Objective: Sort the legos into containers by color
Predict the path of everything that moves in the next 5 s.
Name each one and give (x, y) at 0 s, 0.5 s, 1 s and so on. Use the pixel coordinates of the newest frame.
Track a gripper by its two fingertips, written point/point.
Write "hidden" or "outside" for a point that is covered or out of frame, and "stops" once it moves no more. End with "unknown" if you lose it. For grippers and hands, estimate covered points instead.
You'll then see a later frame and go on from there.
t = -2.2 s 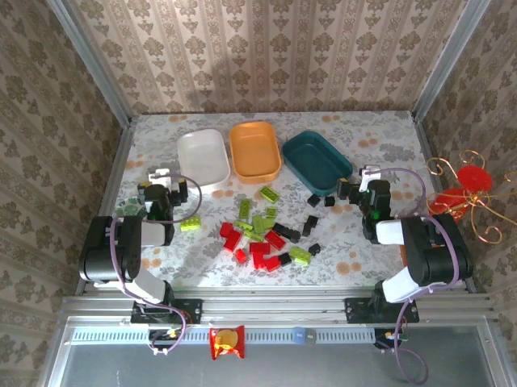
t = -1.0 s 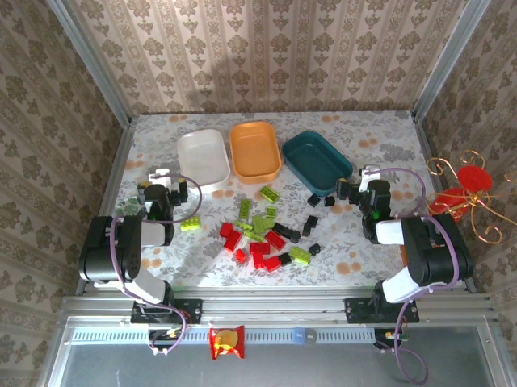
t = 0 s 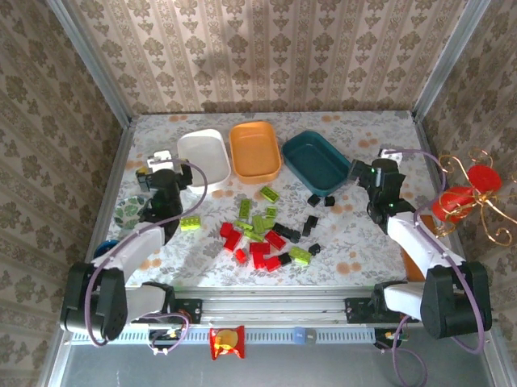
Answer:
lime green rectangular lego brick: (269, 194) (269, 194) (269, 194) (269, 194) (269, 194) (269, 194) (281, 180) (297, 163) (310, 163) (324, 166) (324, 166)
robot's left gripper: (148, 167)/(179, 161) (135, 179)/(159, 164) (160, 176)/(181, 164) (207, 186)/(229, 186) (210, 206)/(235, 207) (207, 210)/(232, 210) (207, 211)/(232, 212) (204, 212)/(230, 213) (204, 213)/(230, 213) (203, 214)/(229, 214) (196, 211)/(224, 209)
robot's right gripper: (360, 163)/(389, 173) (356, 163)/(379, 179) (346, 166)/(368, 180) (308, 188)/(333, 192) (263, 199)/(285, 194) (261, 194)/(279, 187) (265, 198)/(273, 193) (280, 177)/(288, 175) (323, 152)/(331, 154) (318, 149)/(336, 153) (311, 153)/(332, 156)

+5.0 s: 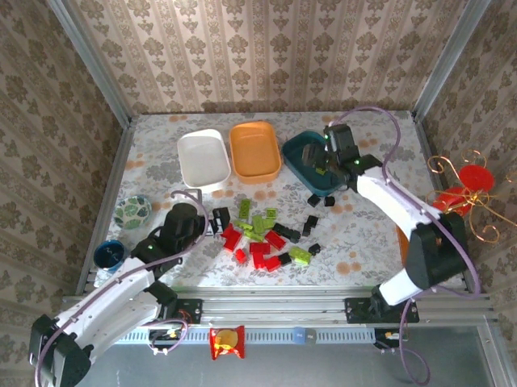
lime green rectangular lego brick: (244, 208) hidden hidden hidden hidden hidden (311, 164) stops
robot's left gripper: (196, 211)/(223, 209) (194, 213)/(220, 209) (228, 201)/(248, 203) (238, 206)/(247, 208) (255, 188)/(260, 189) (303, 154)/(308, 155) (300, 148)/(319, 151) (264, 166)/(288, 171) (238, 195)/(263, 201) (234, 196)/(259, 201) (227, 196)/(253, 201)
robot's right gripper: (310, 153)/(332, 156) (297, 184)/(318, 184) (304, 192)/(326, 191) (308, 189)/(330, 189) (313, 191)/(336, 192) (323, 196)/(345, 199) (324, 201)/(346, 203) (323, 206)/(341, 208) (324, 198)/(340, 201) (324, 197)/(336, 199) (326, 198)/(333, 199)

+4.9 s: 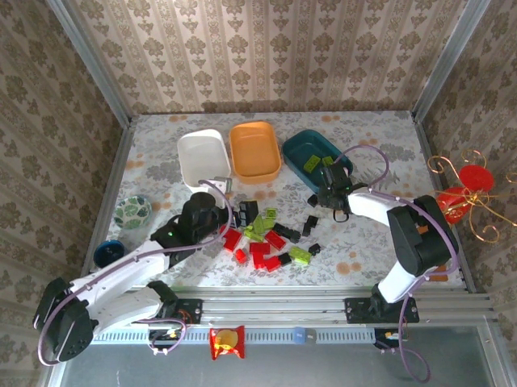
robot's left gripper: (229, 197)/(255, 201) (220, 201)/(247, 204) (217, 207)/(244, 210) (216, 210)/(243, 214) (216, 210)/(243, 215) (218, 211)/(244, 215) (218, 210)/(244, 215) (217, 210)/(244, 214) (216, 209)/(242, 213) (202, 208)/(230, 210) (196, 215)/(225, 216)
robot's right gripper: (325, 196)/(333, 198) (303, 190)/(311, 190) (258, 150)/(265, 149) (248, 153)/(266, 152) (274, 171)/(294, 170) (307, 204)/(328, 207) (306, 198)/(325, 206) (307, 195)/(321, 202) (310, 200)/(317, 203) (270, 174)/(278, 174) (251, 147)/(267, 148)

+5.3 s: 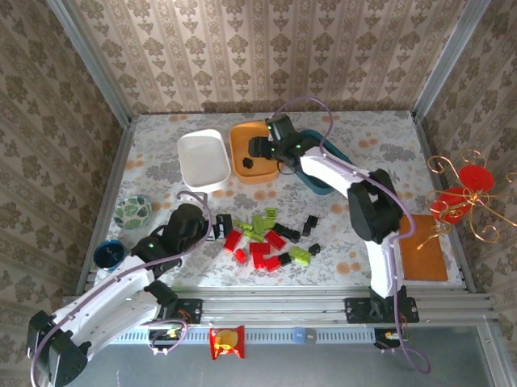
robot's left gripper: (198, 216)/(226, 217) (182, 226)/(211, 221) (176, 227)/(201, 220) (182, 223)/(199, 218) (205, 209)/(223, 207) (275, 157)/(292, 159) (296, 145)/(318, 149) (259, 164)/(284, 168) (217, 205)/(244, 208) (213, 209)/(240, 212) (209, 210)/(237, 212)
robot's right gripper: (253, 147)/(270, 148) (275, 186)/(293, 186) (278, 180)/(295, 180) (283, 177)/(301, 178) (299, 181)/(317, 183) (319, 193)/(338, 197) (321, 196)/(340, 201) (310, 205)/(328, 207) (307, 210)/(324, 213) (308, 216)/(320, 218) (310, 211)/(318, 212)

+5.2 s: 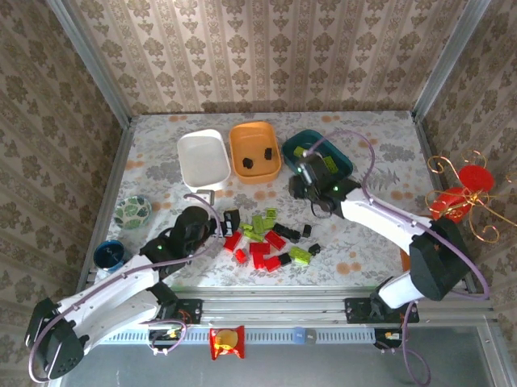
short red lego brick: hidden hidden (226, 230) hidden hidden hidden hidden hidden (204, 172) stops
robot's left gripper: (206, 208)/(234, 210) (196, 217)/(223, 215) (203, 210)/(226, 210) (218, 230)/(235, 232) (217, 228)/(231, 230) (220, 226)/(230, 228) (215, 199)/(222, 200) (193, 162)/(201, 161) (190, 155)/(209, 151) (207, 174)/(235, 173) (202, 212)/(229, 211)
robot's right gripper: (294, 184)/(303, 184) (251, 148)/(261, 147) (255, 152)/(273, 151) (277, 188)/(295, 187) (277, 185)/(296, 185) (278, 186)/(296, 185) (279, 187)/(298, 186) (282, 189)/(301, 189) (290, 196)/(309, 196) (293, 209)/(311, 209) (266, 219)/(285, 217)

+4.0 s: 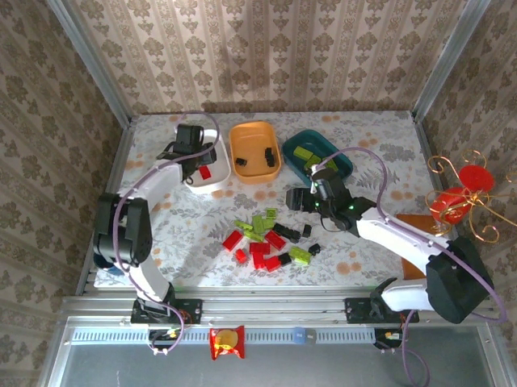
small lime green square lego brick: (271, 213) (271, 213) (271, 213) hidden hidden hidden hidden (313, 177) stops
robot's left gripper: (190, 155)/(209, 151) (207, 173)/(235, 172) (202, 212)/(229, 211) (201, 215)/(228, 214) (201, 215)/(228, 214) (202, 214)/(228, 213) (204, 217)/(231, 216) (206, 218)/(232, 217) (205, 205)/(232, 206) (220, 210)/(237, 212) (224, 232)/(242, 237)
robot's right gripper: (290, 196)/(309, 196) (293, 209)/(311, 209) (267, 219)/(285, 218) (264, 210)/(279, 210) (276, 211)/(284, 211) (310, 168)/(318, 170) (323, 160)/(331, 163) (318, 156)/(336, 161) (304, 176)/(324, 179) (301, 201)/(320, 201) (301, 201)/(320, 202)

